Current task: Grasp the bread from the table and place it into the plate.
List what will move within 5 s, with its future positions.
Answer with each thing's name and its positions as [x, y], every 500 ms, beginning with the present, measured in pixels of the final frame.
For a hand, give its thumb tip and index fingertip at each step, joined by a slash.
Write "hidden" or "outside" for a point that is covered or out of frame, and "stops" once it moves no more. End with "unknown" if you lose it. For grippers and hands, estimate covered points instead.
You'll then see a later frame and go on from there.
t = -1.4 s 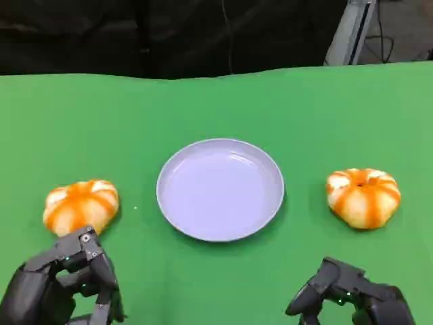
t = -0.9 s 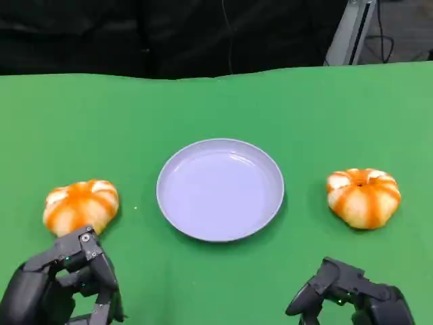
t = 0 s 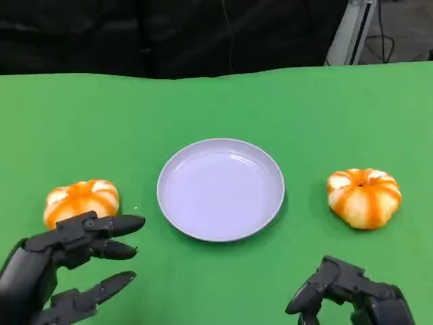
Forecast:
orange-striped round bread: [81, 210] [81, 210] [81, 210] [81, 210] [81, 210] [82, 207] [84, 205] [93, 197] [109, 180] [151, 170] [209, 166]
left robot hand: [135, 274]/[145, 221] [116, 272]/[121, 175] [114, 268]/[120, 170] [103, 241]/[111, 166] [90, 240]/[102, 181] [91, 232]/[103, 182] [96, 226]/[107, 185] [109, 218]/[117, 185] [125, 202]/[132, 172] [165, 191]/[174, 162] [221, 188]/[234, 160]

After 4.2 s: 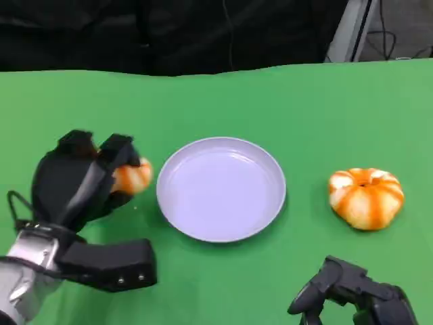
orange-striped round bread: [116, 172] [174, 168] [221, 172] [223, 204] [220, 208] stops
left robot hand: [131, 194]/[138, 164] [187, 190]/[198, 161] [231, 191]/[246, 156] [227, 214]/[243, 140] [218, 212]/[240, 131] [206, 211]/[231, 131] [174, 217]/[178, 142] [167, 218]/[173, 157] [120, 237]/[146, 230] [113, 265]/[132, 269] [110, 281]/[125, 303]

